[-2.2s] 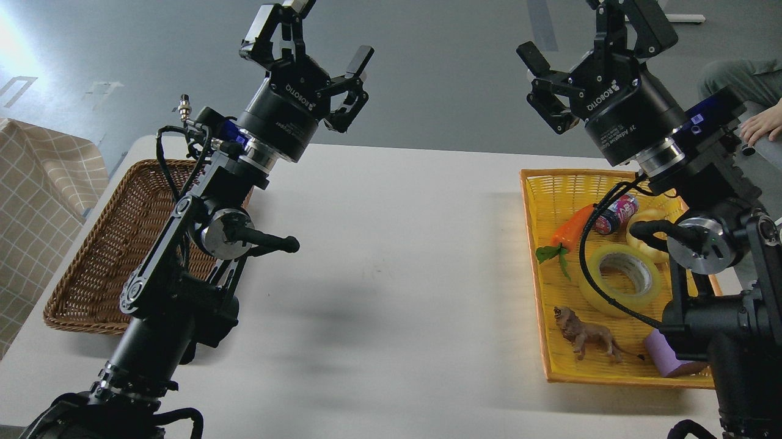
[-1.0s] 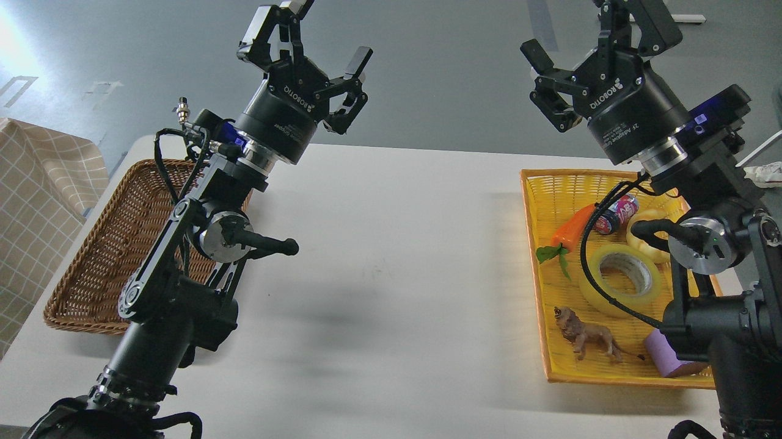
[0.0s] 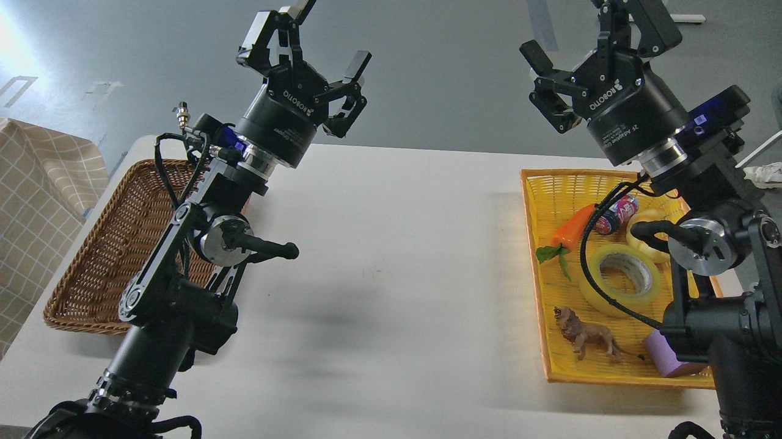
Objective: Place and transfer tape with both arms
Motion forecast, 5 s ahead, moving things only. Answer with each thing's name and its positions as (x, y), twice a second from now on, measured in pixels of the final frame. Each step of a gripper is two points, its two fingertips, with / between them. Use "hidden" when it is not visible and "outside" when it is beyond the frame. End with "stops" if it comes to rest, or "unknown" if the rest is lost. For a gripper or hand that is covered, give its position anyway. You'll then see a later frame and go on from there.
robot's right gripper: outside/(529, 39) outside/(528, 39) outside/(528, 40) outside/(529, 39) outside/(529, 41) outside/(529, 43) outside/(529, 44) outside/(527, 45) (596, 59)/(607, 98) (714, 52)/(713, 94) (723, 117)/(758, 143)

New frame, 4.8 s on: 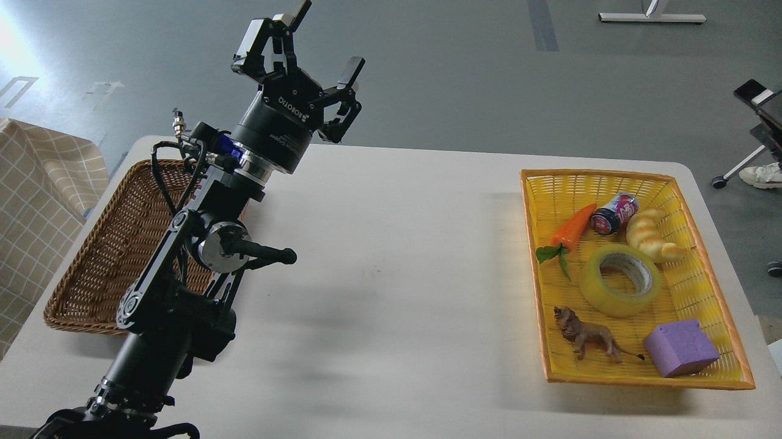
yellow tape roll: (621, 279) (621, 279) (621, 279) (621, 279) (621, 279) (621, 279) (621, 279) (621, 279) (614, 284) (611, 284) (618, 216)
robot's left gripper: (304, 2)/(355, 55) (305, 8)/(355, 60) (304, 7)/(355, 60) (305, 9)/(355, 61) (305, 9)/(355, 61) (304, 9)/(354, 61) (302, 5)/(353, 57) outside/(344, 46) outside/(337, 46) stops
robot's right gripper: (743, 86)/(755, 123) (648, 190)/(698, 196) (636, 210)/(687, 214) (620, 237)/(667, 243) (632, 268)/(679, 273) (626, 267)/(671, 272) (621, 263)/(661, 266) (626, 268)/(666, 270) (631, 277)/(645, 278) (626, 278)/(637, 279) (641, 211)/(653, 210)

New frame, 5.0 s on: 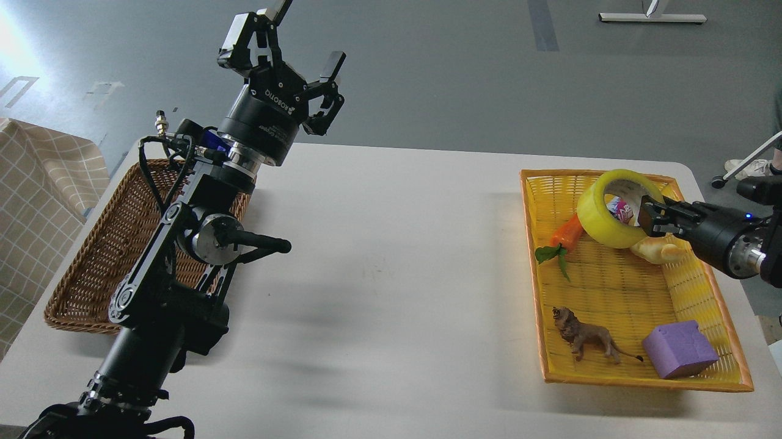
yellow tape roll: (618, 209) (478, 165) (431, 201) (384, 237) (370, 265) (377, 272) stops
robot's left gripper: outside/(336, 50) outside/(338, 48) outside/(336, 48) outside/(322, 41) outside/(313, 42) outside/(309, 42) outside/(306, 42) outside/(309, 52) outside/(320, 50) (290, 25)/(322, 70) (353, 149)/(320, 148)
robot's right gripper: (641, 200)/(650, 200) (510, 149)/(513, 149) (421, 204)/(424, 203) (385, 226)/(388, 225) (383, 248)/(388, 245) (374, 259)/(412, 234) (383, 204)/(425, 186) (437, 96)/(457, 125) outside/(538, 18) outside/(560, 3) outside

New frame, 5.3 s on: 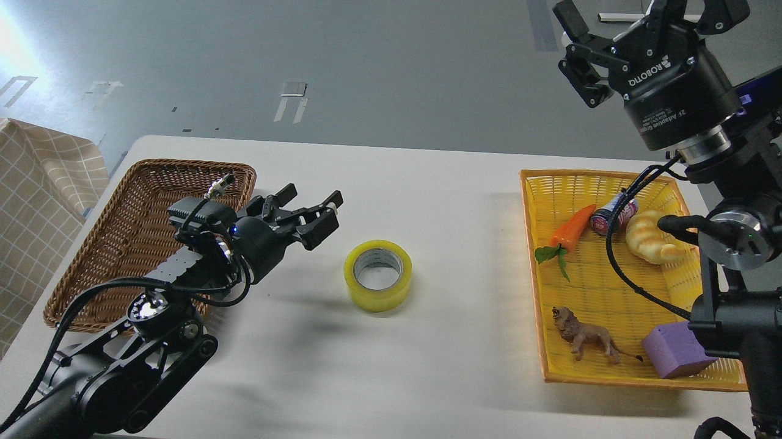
yellow tape roll: (379, 276) (379, 276) (379, 276) (379, 276) (379, 276) (375, 277) (370, 282) (373, 259) (322, 192) (223, 184) (168, 218)
robot's left gripper: (338, 192)/(296, 185) (346, 236)/(305, 229) (395, 233)/(354, 226) (376, 243)/(336, 232) (381, 254)/(342, 238) (372, 269)/(350, 258) (352, 265)/(352, 265) (356, 249)/(356, 249) (312, 165)/(312, 165) (199, 155)/(199, 155) (132, 193)/(132, 193)
robot's right gripper: outside outside/(559, 9) outside outside outside/(604, 10) outside/(611, 30) outside/(619, 51) (689, 5)/(618, 65) outside/(616, 60) (680, 10)/(611, 69) (678, 33)/(613, 89)

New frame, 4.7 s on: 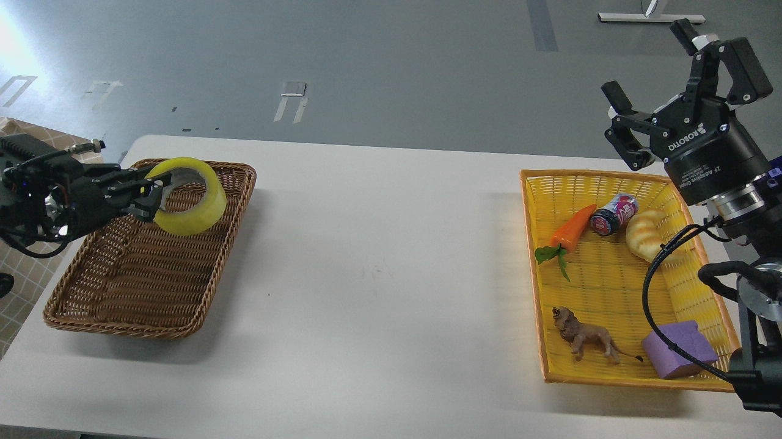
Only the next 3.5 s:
yellow tape roll: (184, 196) (159, 230) (159, 239) stops
robot's left gripper: (165, 173)/(165, 173) (124, 209)/(124, 209) (135, 223)/(126, 221) (136, 224)/(102, 215) (138, 152)/(97, 154) (196, 62)/(180, 84) outside/(284, 18) outside/(353, 21)
robot's right gripper: (679, 20)/(612, 78) (677, 35)/(613, 92) (671, 37)/(609, 93) (673, 43)/(612, 100) (673, 41)/(611, 98) (662, 36)/(605, 93) (643, 10)/(588, 72) outside/(578, 44)

